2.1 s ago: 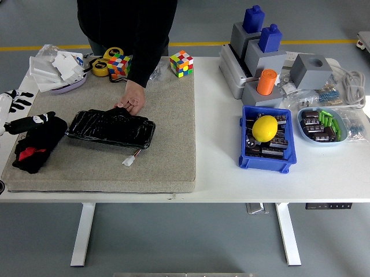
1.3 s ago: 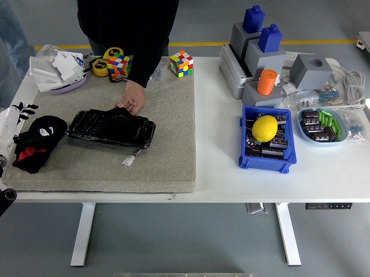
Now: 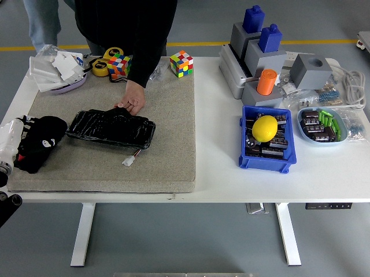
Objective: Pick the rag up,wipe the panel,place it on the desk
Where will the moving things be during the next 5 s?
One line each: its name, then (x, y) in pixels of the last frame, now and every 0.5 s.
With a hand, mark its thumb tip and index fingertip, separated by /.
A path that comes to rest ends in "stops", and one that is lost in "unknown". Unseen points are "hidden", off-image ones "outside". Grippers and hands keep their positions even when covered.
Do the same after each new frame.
black rag with red patch: (39, 144) (39, 144) (40, 145) (43, 146) (42, 146) (37, 141) (30, 127) (40, 117) (55, 119) (68, 121) (86, 123)
robot hand: (60, 140)/(42, 121) (59, 144)/(42, 122) (58, 147)/(43, 123) (60, 144)/(46, 123) (57, 142)/(44, 123) (53, 136)/(40, 119) (46, 121)/(32, 103) (54, 111)/(41, 93) (69, 113)/(56, 94) (83, 115)/(69, 96) (100, 119)/(88, 98)

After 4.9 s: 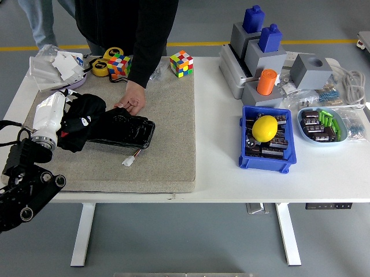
black rag with red patch: (81, 122) (104, 126) (126, 131) (137, 133) (131, 133) (115, 130) (98, 126) (76, 121) (66, 121) (74, 123) (86, 124)
robot hand: (95, 118)/(83, 97) (119, 122)/(108, 100) (142, 130)/(134, 106) (153, 132)/(146, 108) (146, 131)/(139, 107) (129, 128)/(121, 104) (112, 123)/(102, 101) (91, 117)/(79, 95) (81, 117)/(68, 95) (88, 119)/(76, 97) (101, 120)/(90, 99)

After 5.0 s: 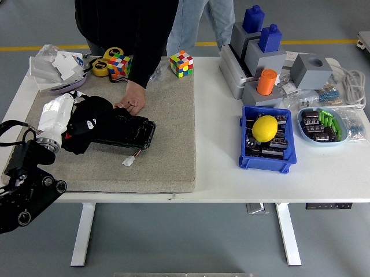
black rag with red patch: (86, 124) (106, 129) (117, 132) (128, 134) (130, 137) (117, 134) (97, 130) (81, 128) (67, 125) (82, 127) (108, 132)
robot hand: (101, 120)/(90, 99) (121, 127)/(112, 104) (132, 130)/(124, 106) (144, 133)/(136, 108) (145, 135)/(137, 111) (132, 132)/(122, 108) (112, 127)/(101, 104) (96, 124)/(84, 102) (81, 121)/(68, 99) (97, 123)/(85, 102) (123, 130)/(113, 107)

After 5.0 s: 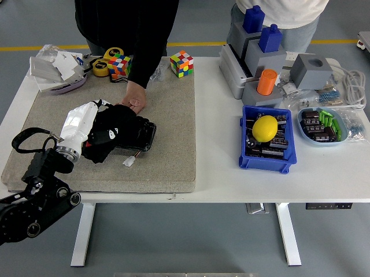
black rag with red patch: (108, 132) (125, 134) (132, 134) (127, 136) (117, 134) (105, 133) (93, 131) (78, 128) (65, 130) (54, 130) (41, 132)
robot hand: (123, 130)/(113, 107) (141, 132)/(133, 108) (147, 133)/(140, 108) (142, 134)/(135, 110) (133, 132)/(124, 108) (120, 130)/(111, 107) (107, 127)/(98, 105) (93, 125)/(81, 103) (79, 125)/(66, 105) (68, 124)/(55, 104) (55, 126)/(41, 106)

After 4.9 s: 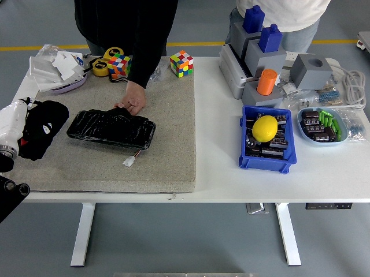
black rag with red patch: (43, 130) (33, 140) (34, 147) (39, 143) (41, 142) stops
robot hand: (57, 123)/(43, 104) (47, 134)/(32, 114) (48, 141)/(34, 122) (52, 137)/(35, 119) (56, 135)/(34, 117) (51, 126)/(27, 111) (45, 118)/(22, 104) (42, 108)/(17, 94) (40, 97)/(15, 83) (31, 80)/(4, 68) (30, 72)/(3, 59)
human hand on the right: outside outside outside outside (249, 109)/(224, 107) (200, 132)/(166, 129) (216, 139)/(187, 138) outside outside outside outside

